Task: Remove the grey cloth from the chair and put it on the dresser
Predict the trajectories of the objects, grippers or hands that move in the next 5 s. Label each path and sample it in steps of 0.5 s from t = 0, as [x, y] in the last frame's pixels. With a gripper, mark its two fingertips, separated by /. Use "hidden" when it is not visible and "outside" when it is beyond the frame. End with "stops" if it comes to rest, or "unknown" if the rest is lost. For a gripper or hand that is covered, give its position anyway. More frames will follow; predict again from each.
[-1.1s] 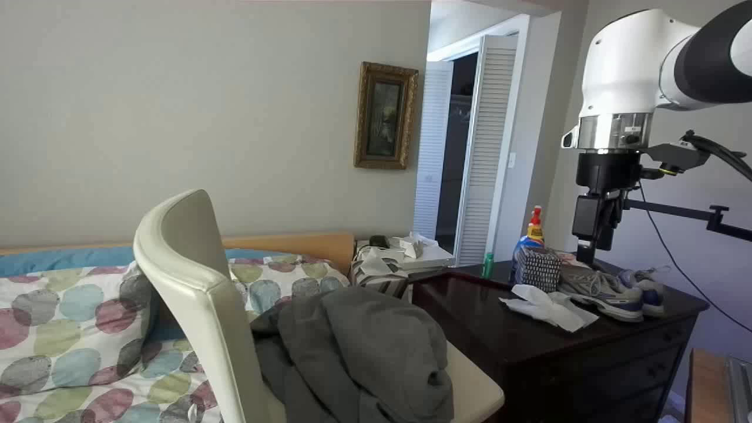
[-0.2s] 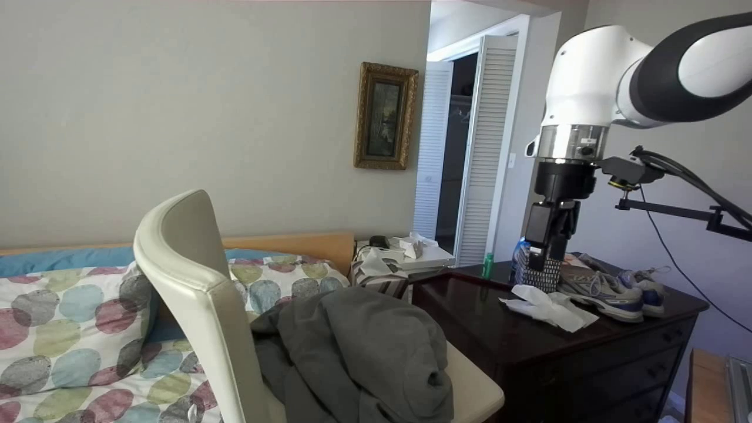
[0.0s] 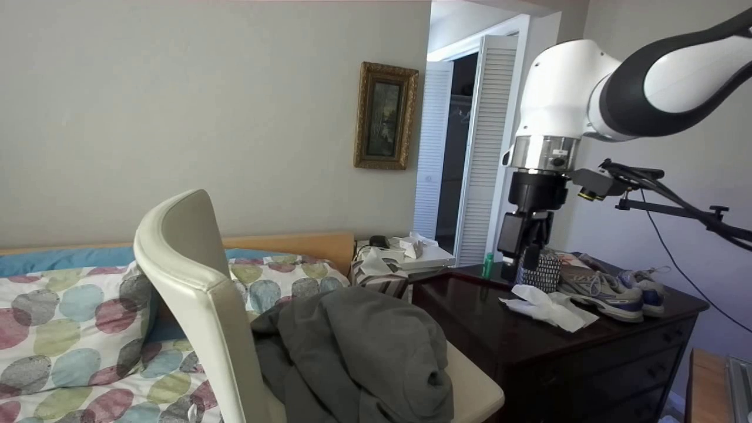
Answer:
grey cloth: [355, 357] [355, 357] [355, 357] [355, 357] [355, 357] [355, 359] [351, 362] [350, 365] [377, 357] [458, 348] [532, 339]
gripper: [529, 269]/[508, 278] [469, 302]/[443, 315] [457, 312]/[430, 325] [457, 311]/[430, 325] [436, 320]/[406, 333] [405, 356]/[379, 367] [382, 371]/[374, 375] [375, 359]/[373, 360] [392, 304]/[390, 304] [486, 253]/[484, 252] [570, 223]/[568, 221]

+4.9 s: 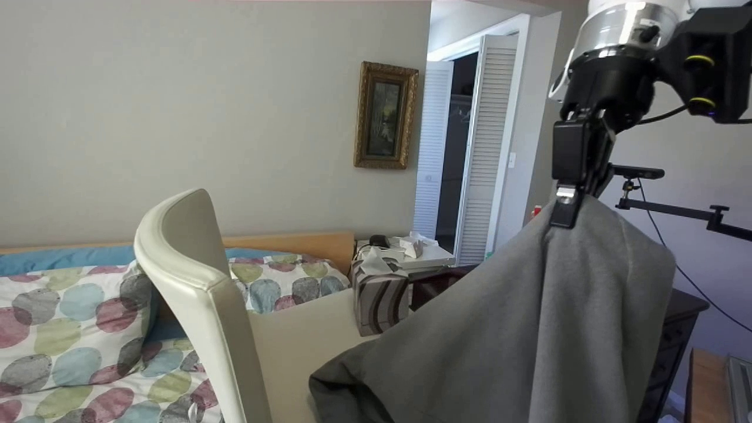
grey cloth: [529, 341] [551, 326] [538, 303] [544, 308] [531, 290] [525, 266] [512, 249] [509, 254] [507, 272] [504, 281] [502, 284]
gripper: [561, 227]/[560, 226] [573, 203]/[571, 201] [565, 197]/[563, 195] [564, 197]/[562, 196] [550, 176]/[549, 174] [536, 156]/[535, 155] [533, 139]/[533, 138] [532, 188]/[531, 187] [538, 229]/[537, 229] [548, 255]/[546, 255] [541, 266]/[535, 264]

